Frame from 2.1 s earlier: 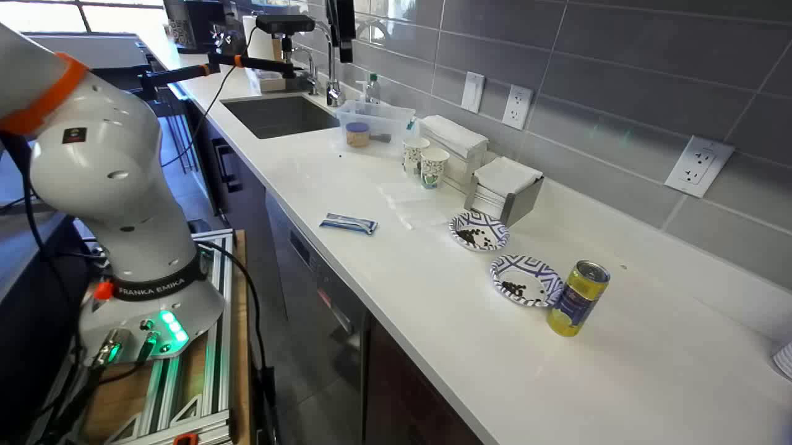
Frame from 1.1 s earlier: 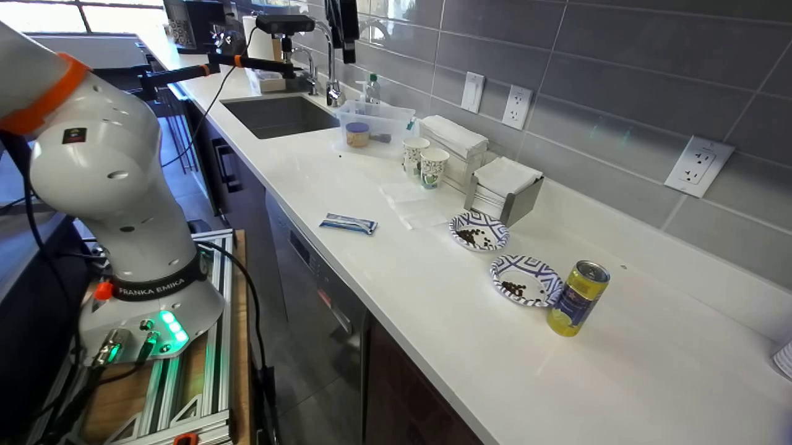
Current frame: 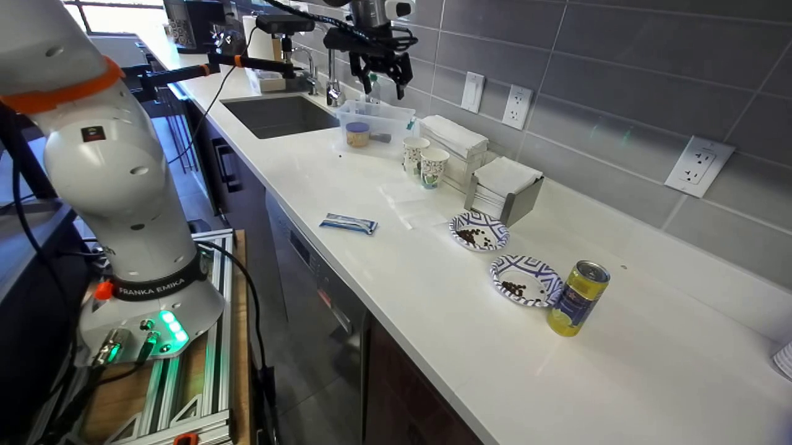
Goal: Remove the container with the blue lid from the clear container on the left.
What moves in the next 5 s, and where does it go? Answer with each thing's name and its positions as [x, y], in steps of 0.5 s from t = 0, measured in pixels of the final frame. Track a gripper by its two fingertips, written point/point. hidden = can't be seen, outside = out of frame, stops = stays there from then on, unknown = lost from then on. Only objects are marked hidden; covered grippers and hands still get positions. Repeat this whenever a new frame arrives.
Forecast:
gripper: [401, 98]/[370, 94] [398, 84]/[367, 80] [397, 81]/[368, 75] [397, 83]/[369, 76] [394, 85]/[367, 78] [393, 97]/[367, 90] [391, 109]/[367, 104] [389, 117]/[365, 111] [381, 124]/[357, 117] [371, 124]/[347, 115] [360, 128]/[336, 117]

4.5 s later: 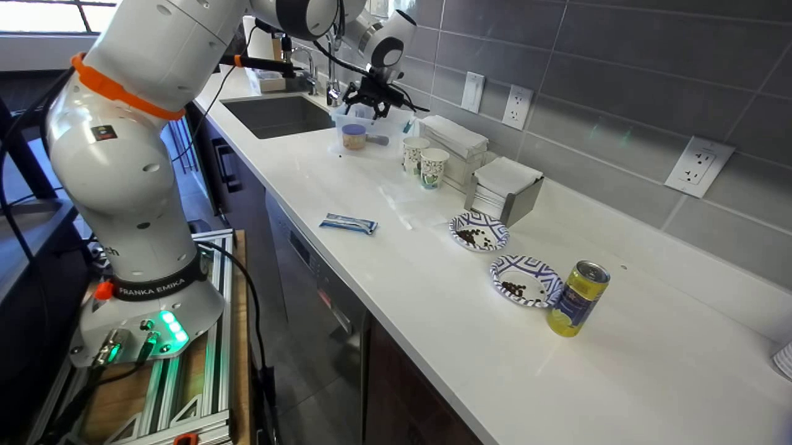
small can with blue lid: [354, 136] [353, 139] [352, 141] [351, 143] [350, 143] [350, 143] [350, 143] [350, 147] [350, 150] [350, 154] [350, 160]
clear plastic bin with teal latches: [372, 131] [369, 137] [365, 142] [362, 145] [361, 146] [361, 146] [361, 146] [360, 150] [360, 153] [359, 157] [357, 165]
gripper: [372, 124]/[348, 115] [360, 128]/[337, 117] [352, 131]/[330, 119] [345, 131]/[323, 116] [361, 132]/[338, 123] [377, 127]/[352, 124] [377, 126]/[352, 124] [375, 138]/[349, 136] [378, 147]/[351, 148] [372, 157]/[342, 157] [369, 169]/[337, 169]

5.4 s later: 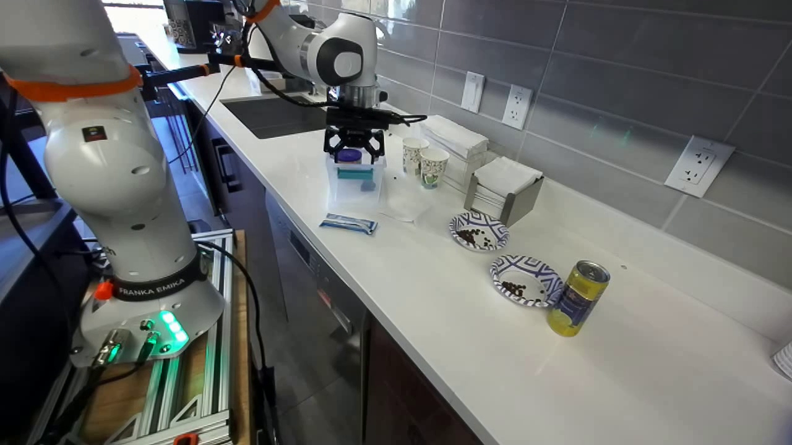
gripper: [371, 169]/[338, 168] [373, 149]/[343, 149] [369, 150]/[342, 154] [367, 152]/[344, 159] [366, 156]/[344, 164] [364, 157]/[344, 166] [364, 154]/[345, 163] stops

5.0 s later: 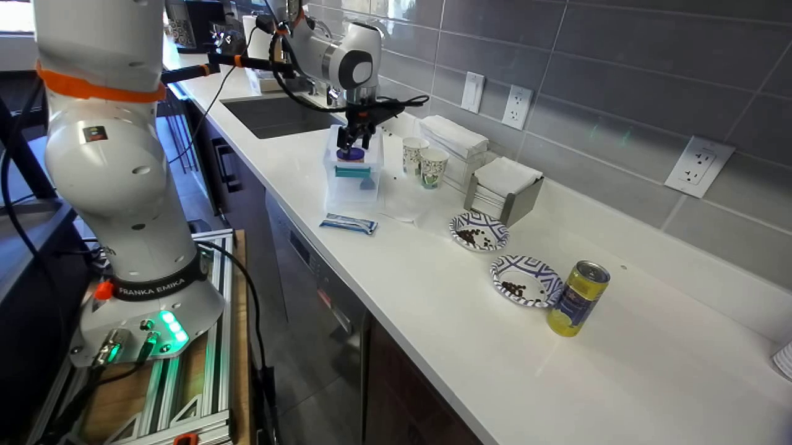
small can with blue lid: [351, 164] [351, 164] [351, 164] [351, 164] [352, 162] [353, 159] [350, 154] [348, 149] [346, 143] [348, 132] [353, 126]
gripper: [365, 149]/[348, 159] [364, 151]/[347, 161] [365, 151]/[348, 161] [366, 154]/[349, 164] [365, 156]/[347, 167] [364, 156]/[347, 166] [364, 156]/[347, 165] [363, 153]/[342, 159] [361, 145]/[337, 148] [362, 135]/[334, 133] [367, 134]/[336, 127]

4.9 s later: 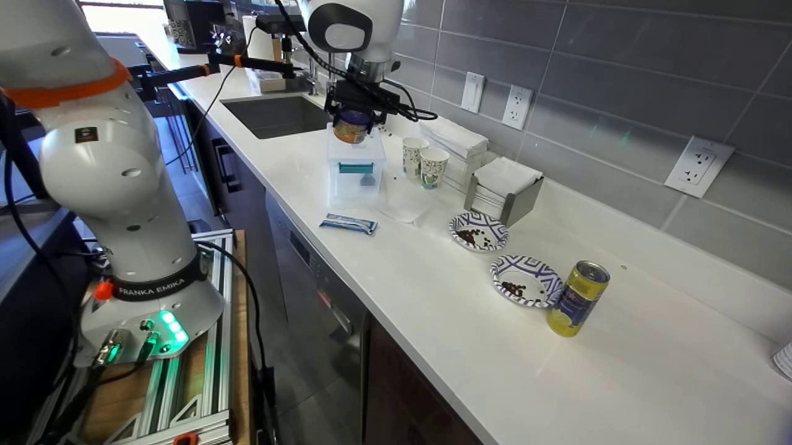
small can with blue lid: [353, 126] [355, 127] [356, 129] [373, 130] [396, 154] [416, 190] [421, 217] [423, 239] stops
gripper: [367, 133]/[336, 127] [369, 136]/[338, 124] [369, 138]/[339, 125] [381, 137]/[352, 125] [404, 161]/[378, 147] [420, 200]/[399, 181] [424, 232]/[406, 212] [424, 251]/[408, 230] [426, 253]/[409, 232] [432, 233]/[412, 214] [420, 193]/[397, 177]

